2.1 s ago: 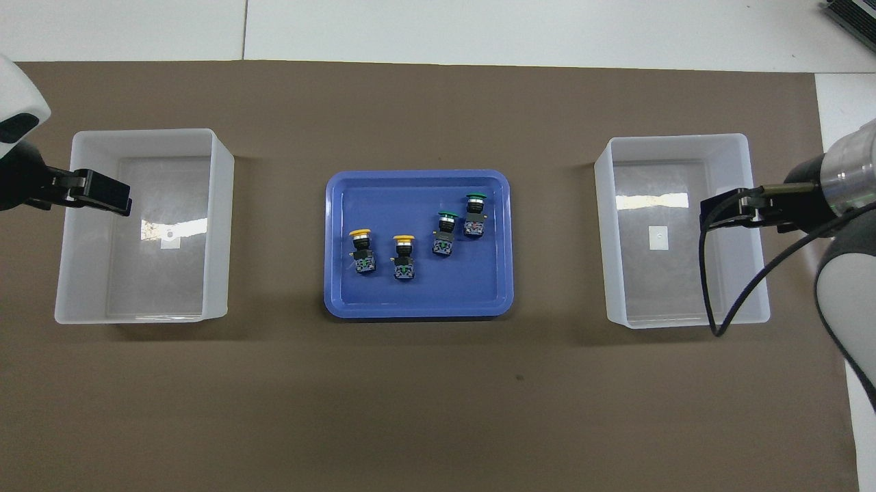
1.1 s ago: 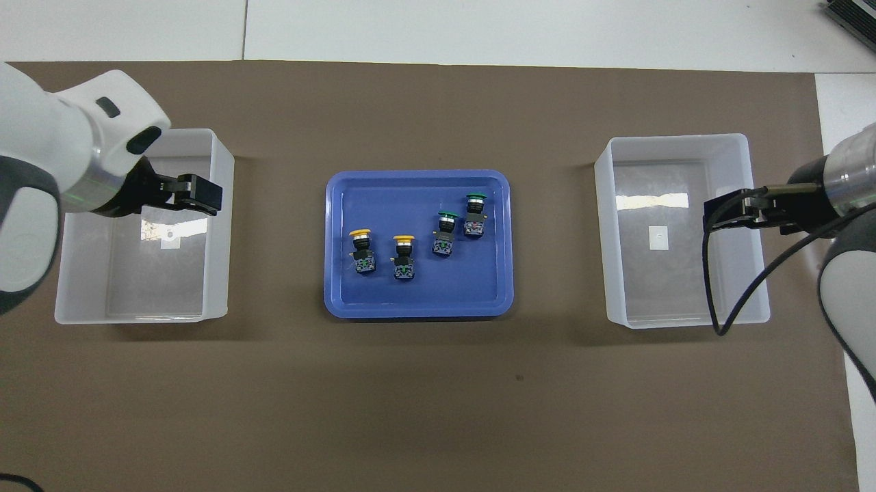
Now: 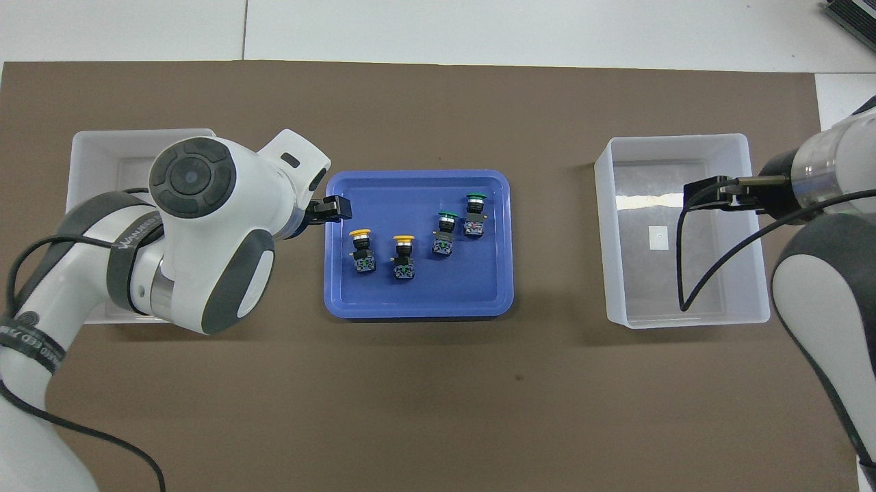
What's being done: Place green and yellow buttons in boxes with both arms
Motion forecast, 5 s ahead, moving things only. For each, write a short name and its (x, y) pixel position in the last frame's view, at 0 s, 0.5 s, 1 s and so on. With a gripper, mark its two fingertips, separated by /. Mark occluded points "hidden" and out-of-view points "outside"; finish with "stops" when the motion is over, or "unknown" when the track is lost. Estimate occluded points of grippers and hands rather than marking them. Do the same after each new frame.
yellow push button: (361, 251) (361, 251) (361, 251) (361, 251) (361, 251) (361, 251) (351, 238) (256, 190) (144, 184) (163, 207) (177, 215)
green push button: (445, 232) (445, 232) (445, 232) (445, 232) (445, 232) (445, 232) (445, 232) (445, 232) (445, 232) (445, 232) (469, 212)
robot's left gripper: (351, 219)/(299, 228) (380, 236)/(333, 246) (385, 236)/(343, 245) (382, 237)/(350, 243) (376, 238)/(356, 242) (372, 236)/(356, 239) (357, 214)/(340, 219) (256, 168)/(236, 173) (148, 171)/(128, 172) (178, 199)/(160, 200) (187, 204)/(169, 205)
robot's right gripper: (744, 200)/(678, 196) (657, 194)/(597, 189) (579, 187)/(526, 180) (533, 200)/(481, 194) (516, 208)/(465, 205) (492, 221)/(444, 218) (478, 232)/(430, 228) (475, 235)/(427, 231) (466, 238)/(432, 235) (455, 239)/(436, 238) (482, 206)/(463, 203)

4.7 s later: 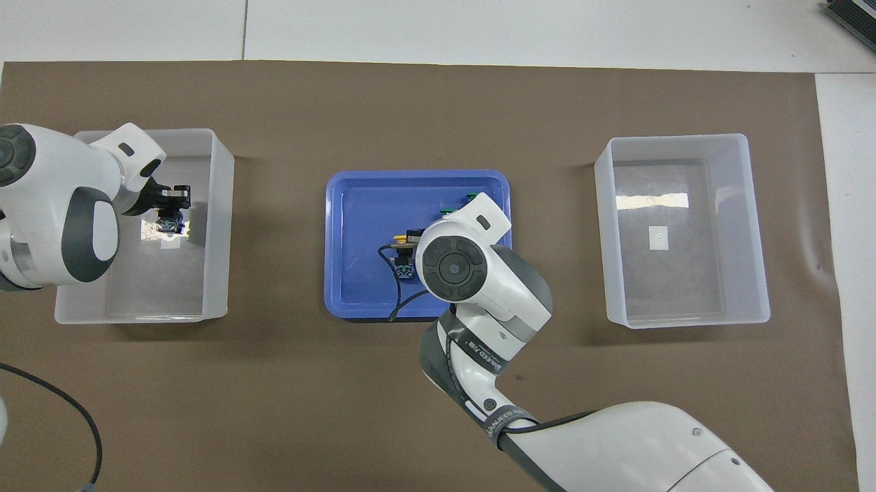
yellow push button: (404, 257) (404, 257) (404, 257) (404, 257) (404, 257) (404, 257) (404, 257) (404, 257) (404, 257) (404, 257) (387, 235)
green push button: (446, 231) (488, 195) (535, 175) (614, 166) (643, 170) (648, 185) (641, 187) (634, 190) (634, 190) hidden (634, 190)
robot's left gripper: (183, 201)/(165, 202) (193, 203)/(166, 204) (186, 174)/(148, 174) (267, 168)/(228, 169) (357, 203)/(321, 206) (395, 229)/(360, 231) (414, 248)/(381, 248) (412, 244)/(386, 246) (417, 249)/(395, 250) (414, 250)/(397, 251) (403, 234)/(386, 235)
robot's right gripper: (459, 232)/(440, 231) (497, 198)/(477, 195) (566, 176)/(545, 173) (630, 169)/(608, 168) (667, 181)/(646, 182) (661, 187)/(642, 189) (653, 188)/(635, 191) (665, 180)/(625, 186) (666, 170)/(612, 172) (583, 177)/(530, 174) (527, 191)/(477, 187)

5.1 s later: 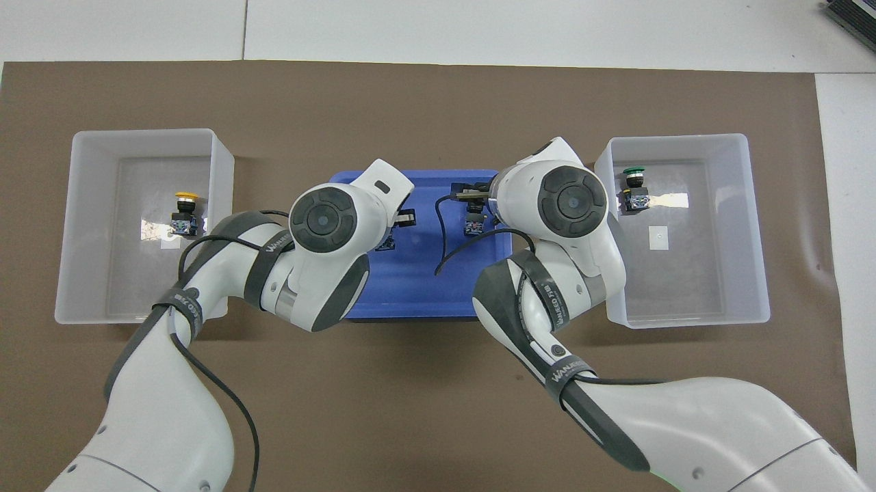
yellow push button: (383, 230) (334, 195) (193, 171) (130, 177) (130, 202) (136, 219) stops
green push button: (475, 215) hidden (475, 215) (474, 210) (552, 178) (629, 160) (666, 169) (668, 180) (662, 186) stops
robot's left gripper: (396, 225)/(379, 227) (326, 174)/(308, 178) (206, 159)/(187, 160) (137, 163)/(117, 163) (154, 202)/(136, 202) (147, 212)/(123, 211) (145, 193)/(109, 191) (156, 175)/(116, 172) (130, 187)/(84, 183) (119, 213)/(52, 206) (121, 218)/(50, 211)
robot's right gripper: (519, 194)/(470, 190) (499, 207)/(452, 204) (493, 220)/(449, 217) (483, 216)/(463, 215) (558, 176)/(536, 175) (646, 166)/(624, 167) (683, 174)/(661, 175) (679, 186)/(658, 187) (679, 189)/(648, 189) (702, 177)/(650, 179) (733, 185)/(673, 187)

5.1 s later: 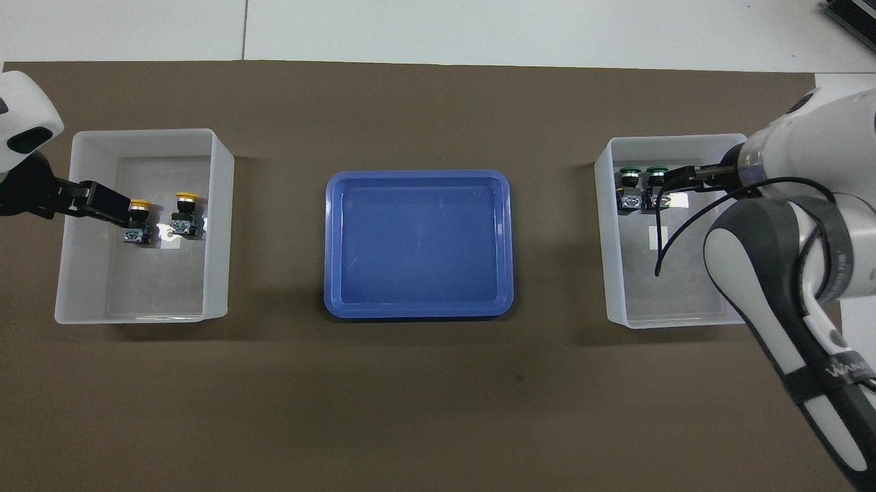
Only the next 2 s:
robot's right gripper: (737, 191)/(676, 192) (787, 219)/(716, 219) (793, 227)/(721, 228) (793, 227)/(721, 227) (778, 231)/(708, 231)

